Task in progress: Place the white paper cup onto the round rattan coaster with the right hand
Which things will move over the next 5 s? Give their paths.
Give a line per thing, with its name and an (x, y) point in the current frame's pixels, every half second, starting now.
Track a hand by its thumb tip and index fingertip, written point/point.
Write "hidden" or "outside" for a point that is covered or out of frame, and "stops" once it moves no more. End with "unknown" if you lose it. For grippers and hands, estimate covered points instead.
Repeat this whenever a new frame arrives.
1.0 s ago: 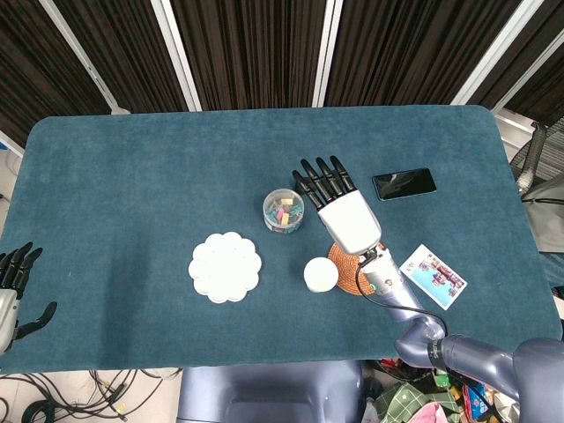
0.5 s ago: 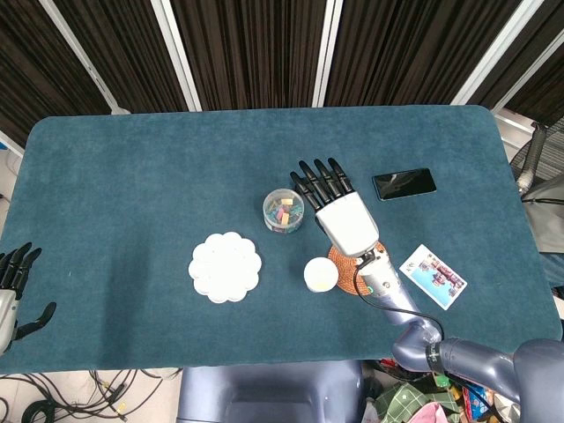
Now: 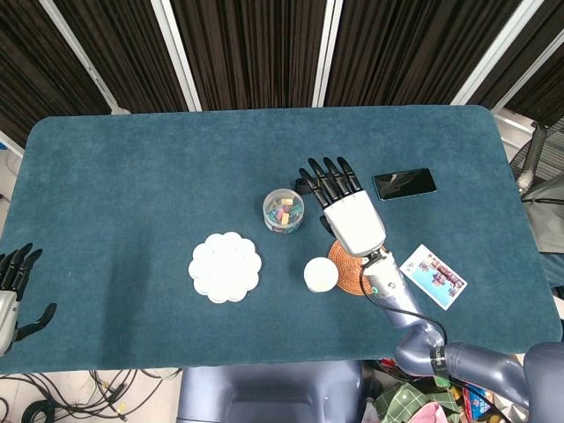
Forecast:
white paper cup: (321, 275) (321, 275) (321, 275) (321, 275) (318, 276) (313, 277) (326, 256) (344, 241) (349, 248) stops
round rattan coaster: (359, 263) (359, 263) (359, 263) (359, 263) (351, 261) (344, 260) stops
right robot hand: (322, 217)/(300, 169) (329, 239)/(315, 184) (355, 294)/(353, 235) (341, 306)/(346, 250) (321, 300)/(325, 255) (312, 294)/(320, 258) (324, 275)/(334, 238) (343, 258)/(352, 223) (356, 268)/(366, 222) (403, 272)/(416, 214) (445, 303)/(452, 243)

